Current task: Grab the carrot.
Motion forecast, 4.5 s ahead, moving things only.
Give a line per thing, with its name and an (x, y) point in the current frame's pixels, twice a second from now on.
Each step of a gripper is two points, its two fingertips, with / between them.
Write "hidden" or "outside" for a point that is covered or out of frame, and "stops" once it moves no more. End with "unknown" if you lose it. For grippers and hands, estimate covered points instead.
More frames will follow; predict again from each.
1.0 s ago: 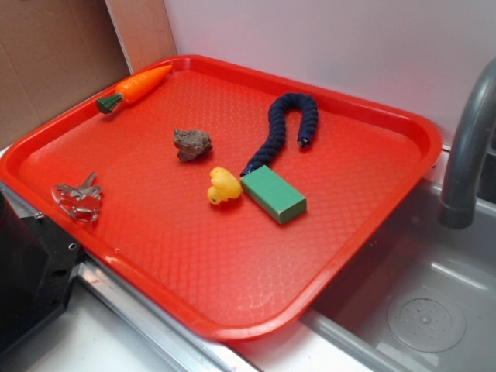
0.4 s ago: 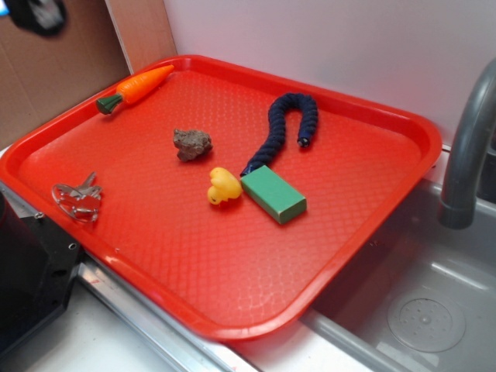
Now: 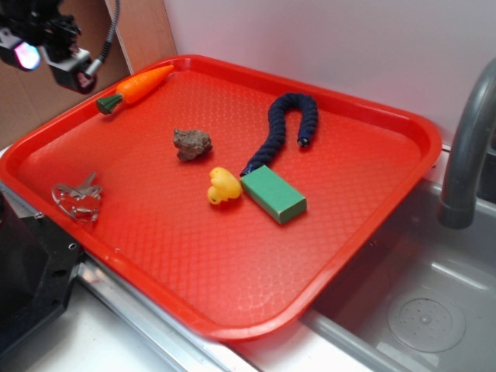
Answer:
orange toy carrot with green stem: (134, 88) (137, 88) (139, 87) (152, 89) (168, 90) (182, 89) (182, 91) (151, 108) (79, 103) (77, 48)
robot's right gripper: (26, 68)/(74, 87) (83, 79)/(124, 97) (121, 84)/(159, 101) (137, 88)/(173, 100) (147, 108)/(186, 115) (154, 103)/(194, 111) (173, 98)/(207, 105) (154, 117)/(181, 121) (95, 98)/(123, 108) (100, 44)/(126, 47)

